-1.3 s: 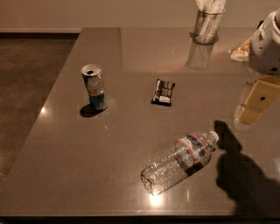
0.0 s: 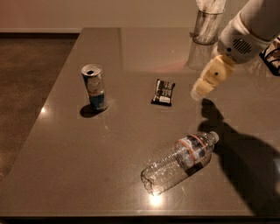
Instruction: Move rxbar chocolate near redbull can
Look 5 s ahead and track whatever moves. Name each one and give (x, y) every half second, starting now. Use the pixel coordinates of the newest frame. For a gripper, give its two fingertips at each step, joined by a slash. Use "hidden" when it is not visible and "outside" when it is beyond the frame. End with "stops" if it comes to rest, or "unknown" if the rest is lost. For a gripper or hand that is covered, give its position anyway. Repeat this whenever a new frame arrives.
black chocolate rxbar: (163, 93) (163, 93) (163, 93) (163, 93) (163, 93) (163, 93) (163, 92) (161, 93) (154, 91) (144, 88) (137, 87)
robot gripper: (196, 96)/(214, 54) (165, 91)/(193, 57) (155, 95)/(186, 66) (146, 99)/(180, 75) (143, 103)/(179, 81) (145, 104)/(179, 84) (152, 99)/(172, 87) (155, 98)/(167, 88) (150, 95)/(159, 87) (143, 90)/(150, 83) (136, 86)/(143, 81)

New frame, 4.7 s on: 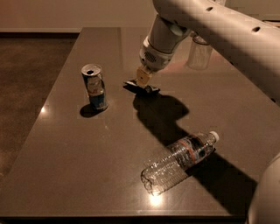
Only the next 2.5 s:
black chocolate rxbar: (142, 87) (134, 87) (129, 88) (126, 90) (126, 92) (126, 94)
robot gripper: (141, 87)/(148, 81) (134, 86)/(141, 81) (129, 88)/(136, 82) (127, 91)/(134, 84) (128, 93)/(134, 86) (120, 102)/(138, 82)

